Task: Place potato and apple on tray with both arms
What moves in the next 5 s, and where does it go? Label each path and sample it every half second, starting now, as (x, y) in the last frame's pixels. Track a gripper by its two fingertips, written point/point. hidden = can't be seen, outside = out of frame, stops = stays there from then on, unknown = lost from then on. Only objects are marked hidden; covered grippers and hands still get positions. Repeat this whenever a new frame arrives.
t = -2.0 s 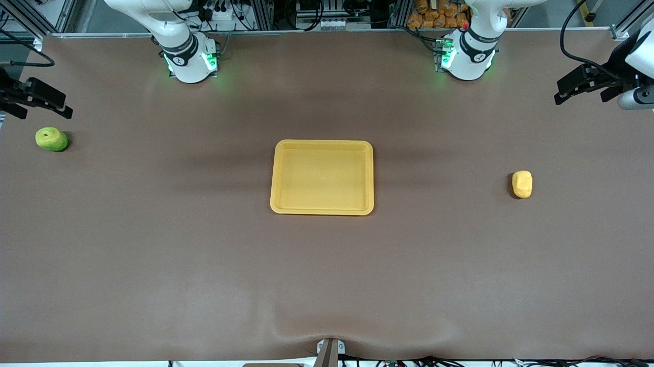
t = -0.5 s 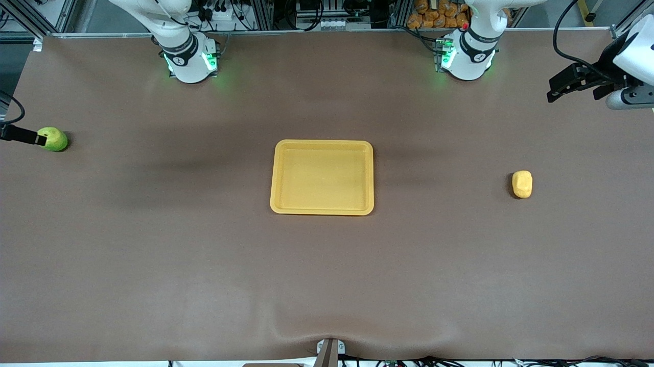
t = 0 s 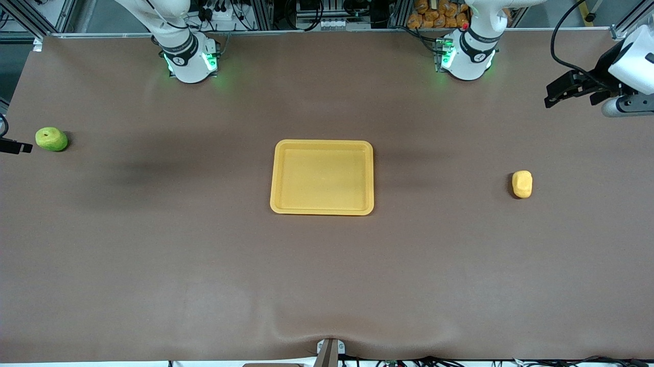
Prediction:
robot's left gripper: (551, 107)/(595, 104) (546, 118)/(587, 115) (539, 130)/(580, 127) (540, 153)/(577, 149) (534, 179)/(570, 176) (532, 191)/(565, 188) (520, 196)/(550, 194) (517, 194)/(545, 192) (512, 193)/(536, 192) (515, 192)/(530, 192) (519, 195)/(535, 194)
robot's right gripper: outside/(30, 148) outside/(27, 149) outside/(23, 149) outside/(17, 155) outside/(14, 153) (3, 144)/(29, 150) (17, 141)/(42, 146) (26, 138)/(50, 143) (35, 135)/(59, 141) (40, 134)/(61, 139) (34, 132)/(56, 136)

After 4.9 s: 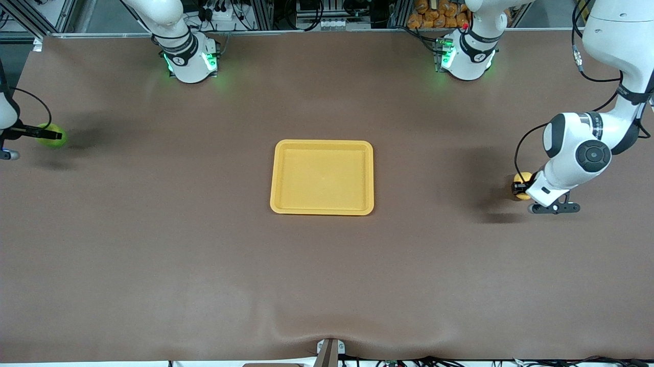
green apple: (51, 135) (38, 140) (28, 148) (33, 155) (38, 163) (47, 167) (62, 168) (81, 169) (101, 168) (124, 164) (153, 161)
yellow potato: (523, 186) (521, 199) (506, 196) hidden hidden hidden hidden hidden (360, 175) stops
robot's left gripper: (518, 194)/(533, 194) (516, 207)/(532, 207) (499, 205)/(516, 206) (454, 195)/(471, 195) (409, 182)/(425, 180) (367, 177)/(382, 174) (352, 171)/(366, 168) (355, 174)/(369, 171) (354, 181)/(368, 178) (350, 191)/(376, 183) (394, 211)/(424, 202)
robot's right gripper: (37, 131)/(58, 136) (22, 136)/(46, 140) (11, 145)/(37, 148) (16, 154)/(42, 155) (22, 161)/(47, 161) (32, 166)/(55, 166) (48, 167)/(71, 168) (70, 169)/(94, 170) (86, 167)/(112, 168) (110, 161)/(138, 164) (136, 158)/(165, 162)

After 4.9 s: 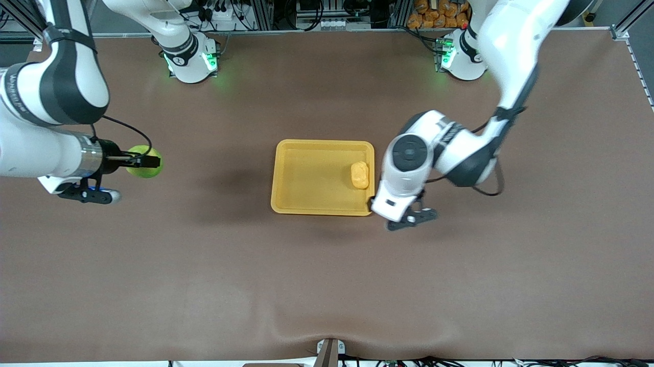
green apple: (144, 161) (182, 161) (217, 161) (240, 162) (259, 165) (274, 169) (282, 173) (290, 175) stops
robot's left gripper: (379, 209)/(408, 201) (453, 207)/(488, 200) (499, 203)/(536, 194) (521, 187)/(561, 178) (538, 174)/(581, 165) (566, 147)/(611, 140) (570, 133)/(615, 126) (560, 130)/(604, 124) (553, 130)/(596, 125) stops
robot's right gripper: (129, 158)/(158, 162) (164, 159)/(193, 164) (204, 156)/(232, 162) (231, 156)/(258, 162) (249, 157)/(275, 163) (263, 164)/(288, 169) (271, 168)/(295, 173) (280, 168)/(303, 174) (280, 169)/(304, 176) (280, 170)/(305, 179) (268, 169)/(294, 179)

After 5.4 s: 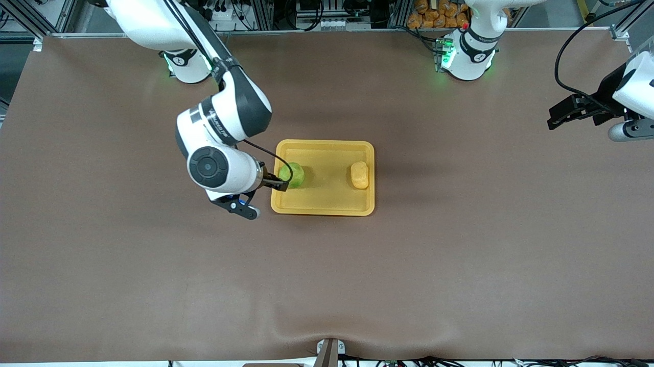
robot's right gripper: (253, 171)/(281, 183) (234, 176)/(262, 190) (188, 178)/(216, 196) (141, 173)/(172, 188) (95, 165)/(130, 173) (47, 153)/(86, 154) (24, 134)/(67, 131) (12, 133)/(59, 129) (13, 128)/(59, 125) (20, 121)/(65, 117) (22, 123)/(67, 119)

